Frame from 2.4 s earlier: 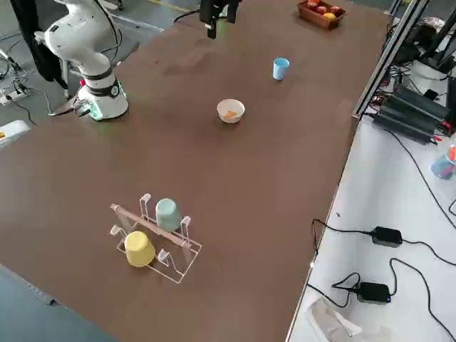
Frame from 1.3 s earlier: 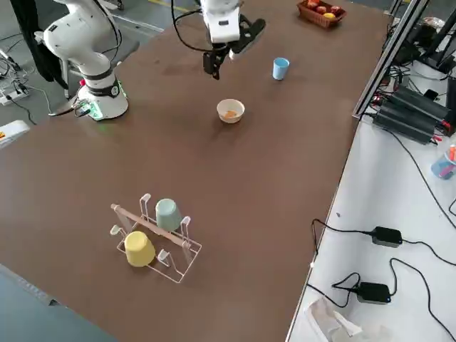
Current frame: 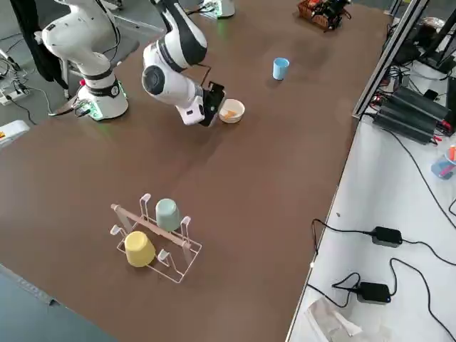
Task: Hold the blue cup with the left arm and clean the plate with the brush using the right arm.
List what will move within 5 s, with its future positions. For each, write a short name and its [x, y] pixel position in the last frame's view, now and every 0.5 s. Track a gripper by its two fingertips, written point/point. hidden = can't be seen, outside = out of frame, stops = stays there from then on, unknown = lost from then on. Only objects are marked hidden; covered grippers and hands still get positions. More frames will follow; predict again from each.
left gripper: [212, 123]/[220, 105] [214, 123]/[221, 107] [217, 124]/[221, 108] [220, 125]/[222, 109] [221, 125]/[222, 109] [222, 124]/[223, 108] stops
right gripper: [312, 18]/[326, 31] [303, 31]/[317, 43] [294, 44]/[309, 55] [284, 58]/[301, 67] [280, 60]/[296, 69] [276, 63]/[291, 72] [273, 65]/[288, 75] [272, 66]/[287, 78] stops

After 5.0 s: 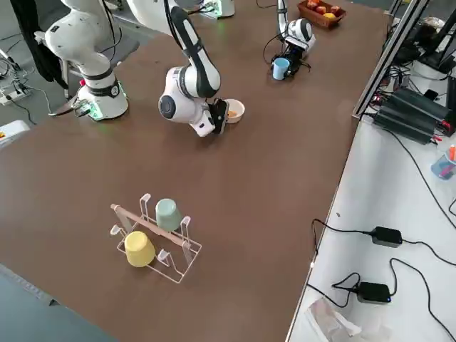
left gripper: [223, 121]/[224, 112] [223, 120]/[224, 113] [224, 118]/[224, 114] [224, 116]/[225, 114] [226, 114]/[227, 111] [227, 111]/[228, 109] [228, 110]/[228, 108] [228, 109]/[229, 107] [231, 104]/[232, 102] [237, 92]/[238, 89] [246, 74]/[247, 71]

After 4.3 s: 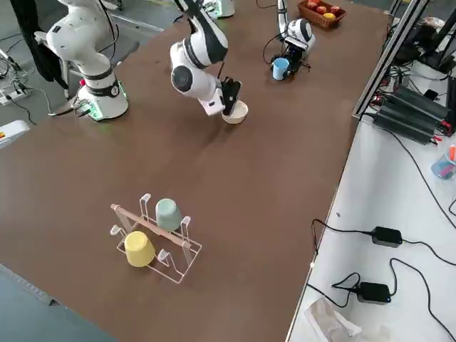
orange brush: hidden hidden hidden hidden [262, 41] [269, 41] [275, 43] [279, 47] [282, 52] [281, 54] [280, 56]
left gripper: [234, 100]/[234, 97] [243, 81]/[244, 78] [249, 64]/[251, 62] [255, 48]/[258, 46] [261, 31]/[264, 31] [268, 31]/[271, 30] [274, 33]/[276, 32] [277, 38]/[280, 37] [280, 43]/[283, 42] [280, 45]/[283, 45] [278, 47]/[281, 46]

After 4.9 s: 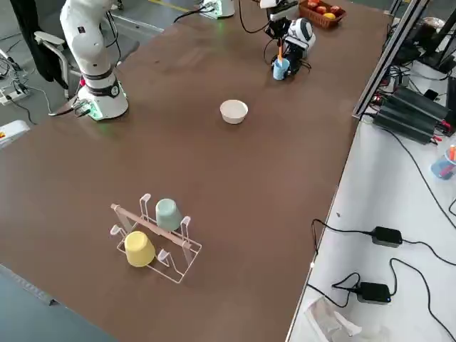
orange brush: [280, 56] [279, 58] [279, 60] [280, 61] [282, 62] [284, 62] stops
left gripper: [279, 46]/[281, 46] [278, 49]/[281, 48] [277, 52]/[280, 51] [278, 54]/[281, 53] [280, 55]/[283, 55] [282, 57]/[285, 56] [282, 59]/[285, 58] [281, 61]/[284, 60] [281, 61]/[284, 61] [283, 62]/[285, 61] [285, 62]/[287, 61]

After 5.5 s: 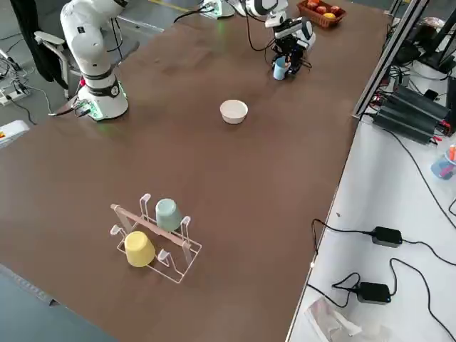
orange brush: [286, 64] [285, 64] [284, 63] [282, 58] [282, 53] [282, 48] [276, 51] [270, 54] [265, 63] [259, 73] [253, 83]
left gripper: [286, 62]/[289, 61] [285, 61]/[288, 61] [284, 61]/[286, 60] [284, 54]/[286, 53] [284, 48]/[287, 48] [286, 43]/[289, 43] [281, 47]/[284, 46] [276, 50]/[279, 49] [270, 59]/[273, 58] [263, 70]/[266, 68] [256, 81]/[259, 79]
right gripper: [273, 69]/[286, 76] [273, 69]/[286, 76] [273, 69]/[286, 76] [273, 69]/[286, 76] [273, 68]/[288, 75] [274, 65]/[290, 74] [277, 57]/[294, 66] [279, 50]/[298, 59] [288, 37]/[305, 47] [298, 23]/[312, 34] [307, 9]/[320, 21]

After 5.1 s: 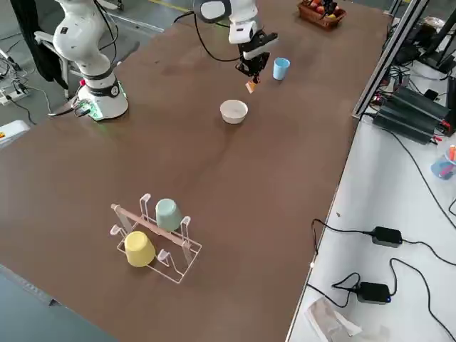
orange brush: [252, 85] [248, 90] [244, 95] [241, 100] [238, 100] [236, 101] [235, 103] [235, 107] [236, 112] stops
left gripper: [255, 83]/[258, 81] [250, 87]/[253, 86] [246, 92]/[248, 90] [241, 96]/[244, 95] [239, 97]/[241, 96] [236, 98]/[239, 96] [235, 100]/[239, 97] [233, 103]/[240, 97] [232, 106]/[242, 97] [232, 108]/[245, 97] [232, 110]/[248, 96]

